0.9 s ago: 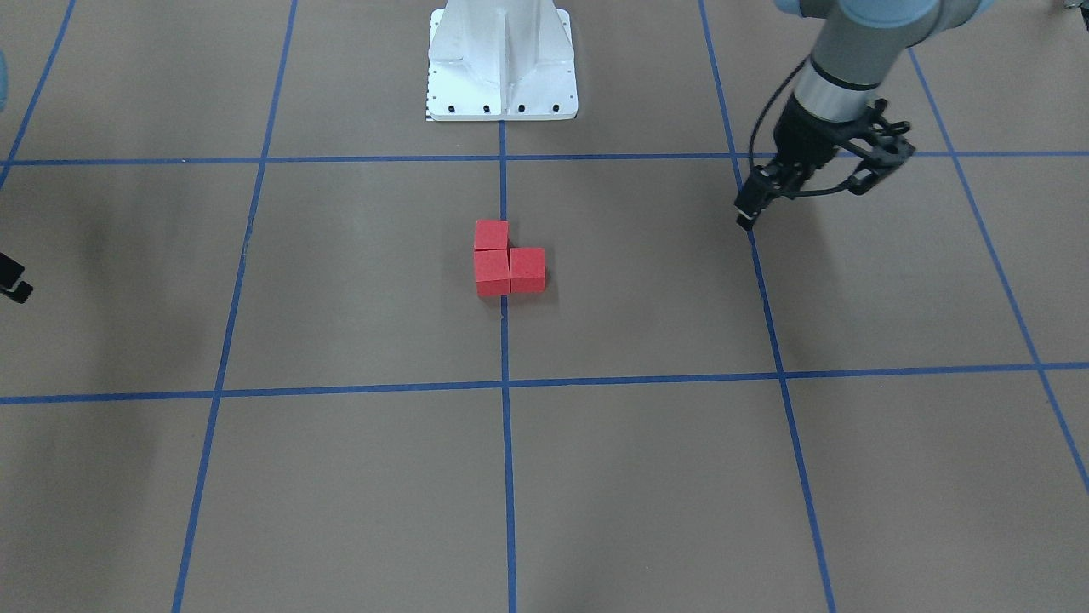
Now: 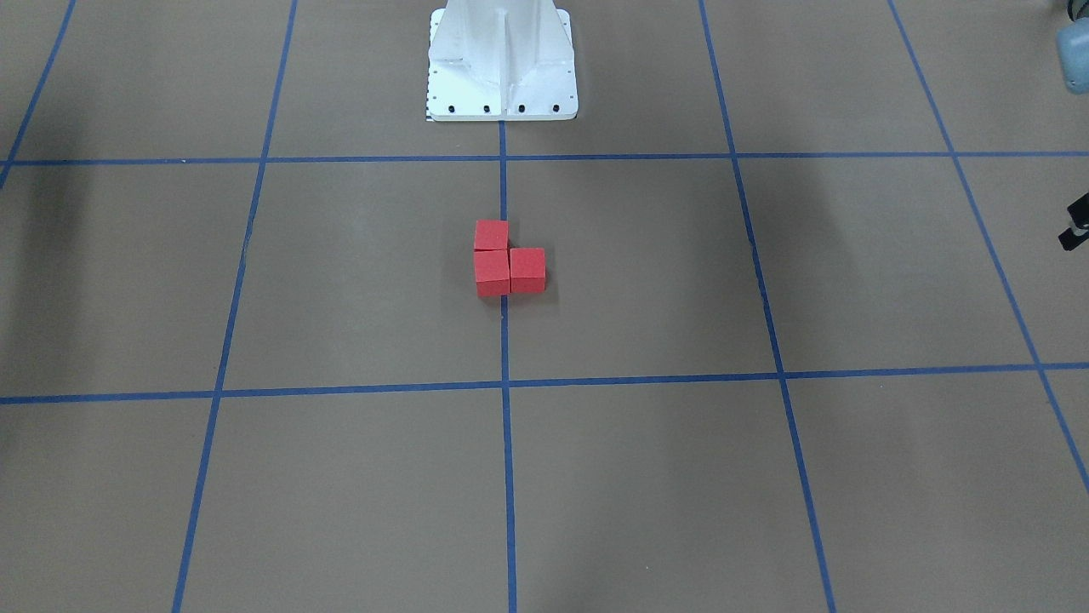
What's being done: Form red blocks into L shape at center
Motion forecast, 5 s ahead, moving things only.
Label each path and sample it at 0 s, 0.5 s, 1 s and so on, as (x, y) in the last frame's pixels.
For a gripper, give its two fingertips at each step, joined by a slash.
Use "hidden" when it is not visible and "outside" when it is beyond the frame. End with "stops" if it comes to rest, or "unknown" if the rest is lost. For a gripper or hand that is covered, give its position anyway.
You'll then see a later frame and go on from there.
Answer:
robot's left gripper: outside/(1070, 247) outside outside outside outside outside stops

